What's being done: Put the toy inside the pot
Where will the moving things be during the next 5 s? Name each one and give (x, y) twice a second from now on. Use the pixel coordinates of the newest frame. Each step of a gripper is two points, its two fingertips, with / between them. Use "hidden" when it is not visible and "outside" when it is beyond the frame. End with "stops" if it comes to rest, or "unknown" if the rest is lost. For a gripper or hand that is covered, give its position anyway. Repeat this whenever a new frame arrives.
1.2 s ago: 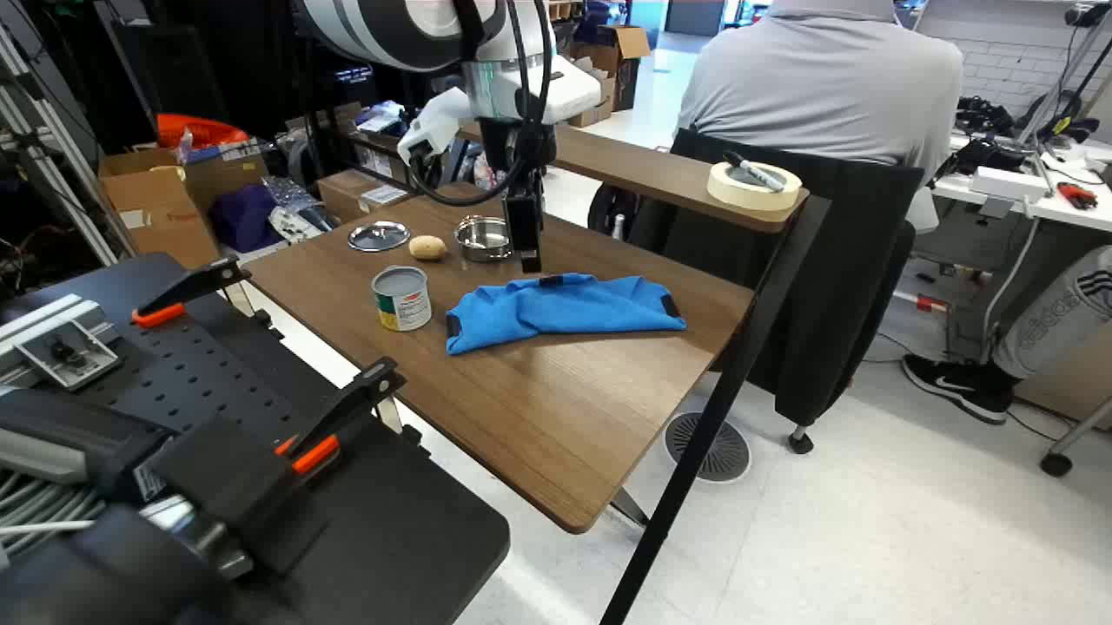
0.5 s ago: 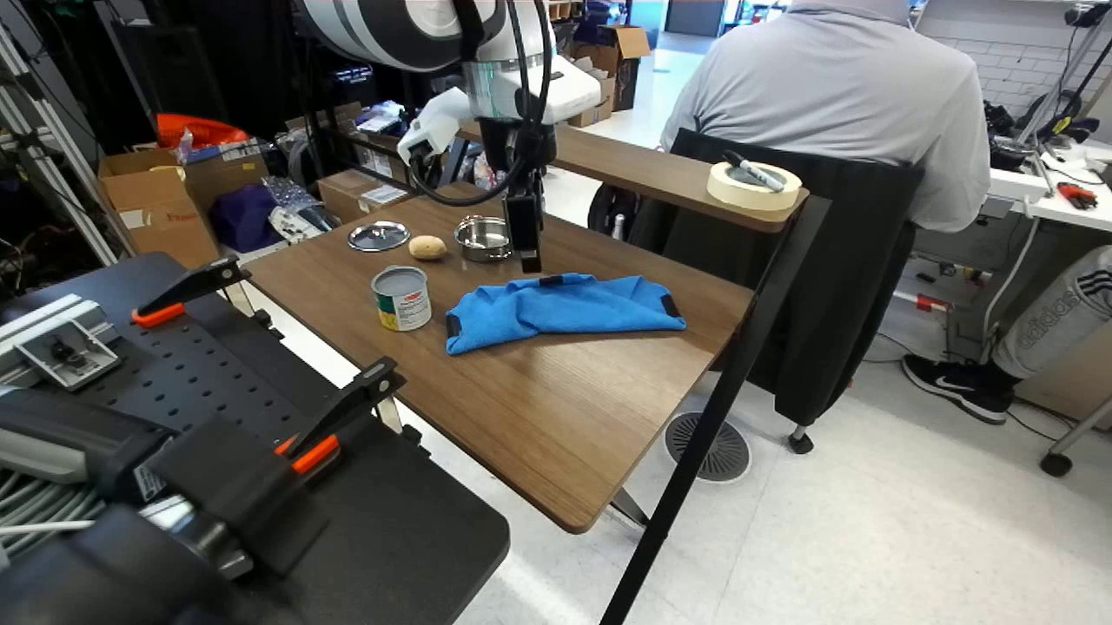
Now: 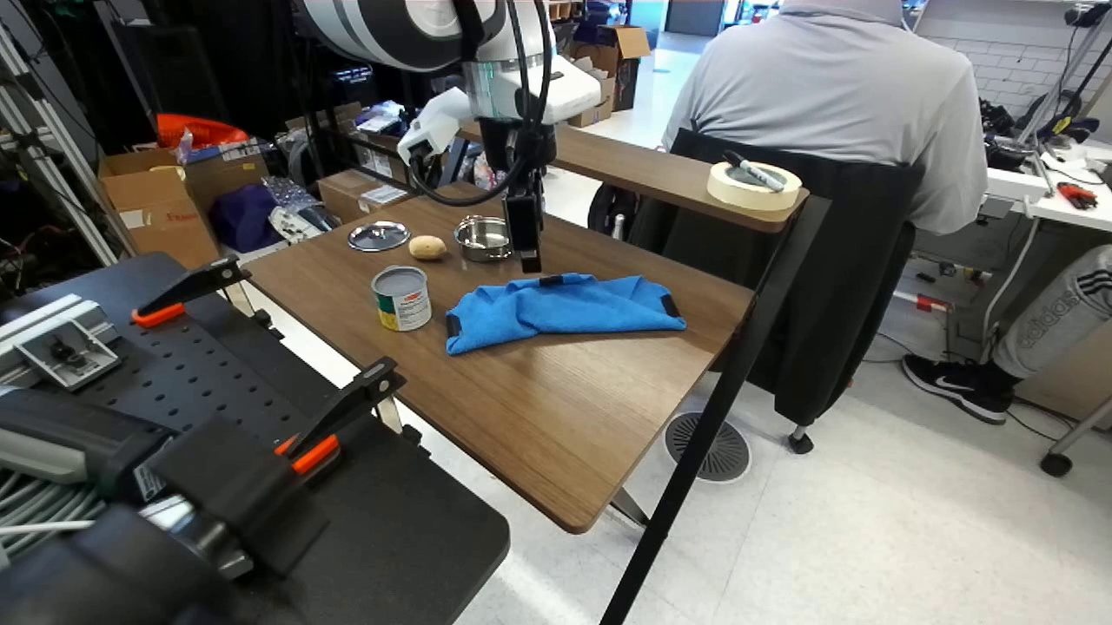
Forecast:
tan toy potato: (427, 248) (427, 248) (427, 248) (427, 248) (427, 248) (427, 248) (427, 248) (429, 244) (436, 232) (447, 217) (466, 204)
gripper: (533, 270)/(536, 232) (526, 266)/(524, 230) (474, 263)/(462, 229) (446, 245)/(434, 212) (430, 241)/(416, 211) (421, 239)/(410, 209) (429, 250)/(421, 220) (430, 257)/(427, 243) (432, 248)/(430, 243) (447, 223)/(446, 217) (470, 210)/(468, 204)

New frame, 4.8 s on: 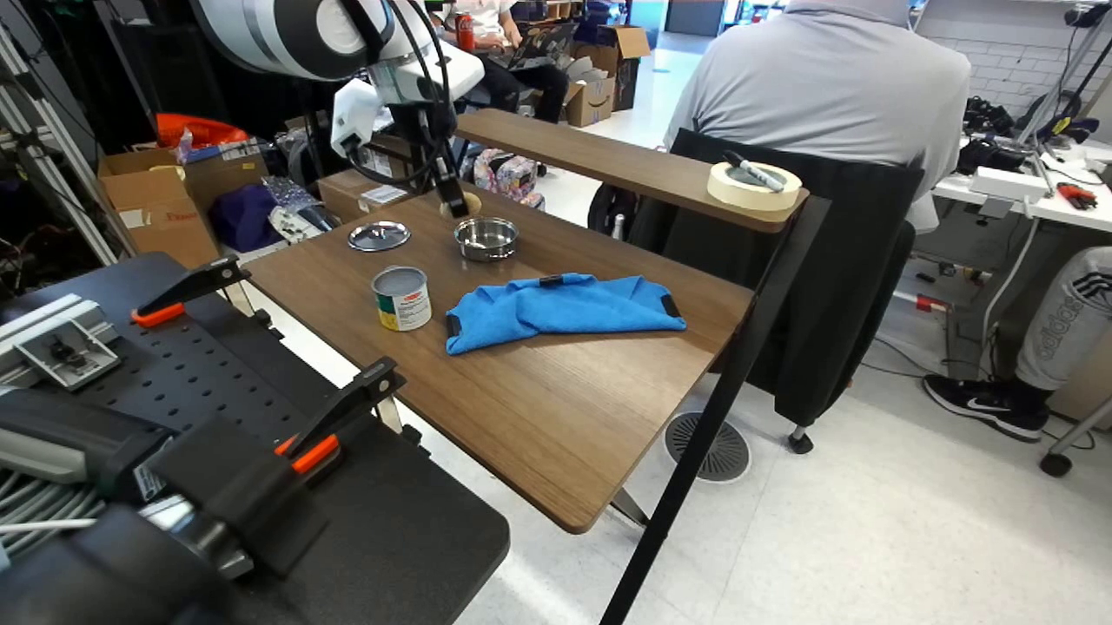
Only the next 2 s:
tan toy potato: (460, 205) (473, 204) (486, 215) (490, 221) (490, 234)
gripper: (463, 214)/(461, 207) (475, 212)/(473, 206) (487, 223)/(485, 218) (491, 229)/(489, 223) (492, 238)/(485, 216)

